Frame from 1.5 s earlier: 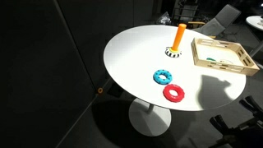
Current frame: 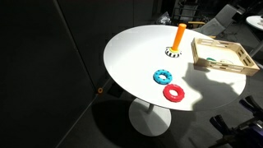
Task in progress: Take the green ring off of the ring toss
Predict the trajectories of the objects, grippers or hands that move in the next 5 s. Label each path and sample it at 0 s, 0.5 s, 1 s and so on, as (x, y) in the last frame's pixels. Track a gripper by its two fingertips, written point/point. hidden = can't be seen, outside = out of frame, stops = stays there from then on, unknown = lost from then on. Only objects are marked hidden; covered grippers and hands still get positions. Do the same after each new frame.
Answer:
gripper: (253, 14)/(235, 21) (232, 28)/(215, 31) (232, 28)/(215, 31) (226, 29)/(208, 31) (213, 36)/(197, 37) (202, 42)/(188, 43) (194, 46)/(181, 49) (188, 49)/(176, 51) (185, 48)/(173, 51) (184, 48)/(172, 51) (183, 49)/(171, 50)

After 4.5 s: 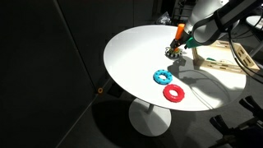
yellow-green ring: (174, 50) (175, 50) (175, 51) (175, 50) (175, 50) (175, 49) (176, 41) (178, 30) (183, 21) (193, 22) (205, 30)
gripper: (184, 48)/(172, 51) (183, 48)/(171, 50) (182, 49)/(170, 50) (182, 49)/(170, 50) (180, 50)/(169, 51) (179, 48)/(170, 48) (181, 40)/(172, 40) (183, 29)/(173, 29) (188, 20)/(177, 20) (199, 16)/(187, 16) (218, 21)/(205, 21)

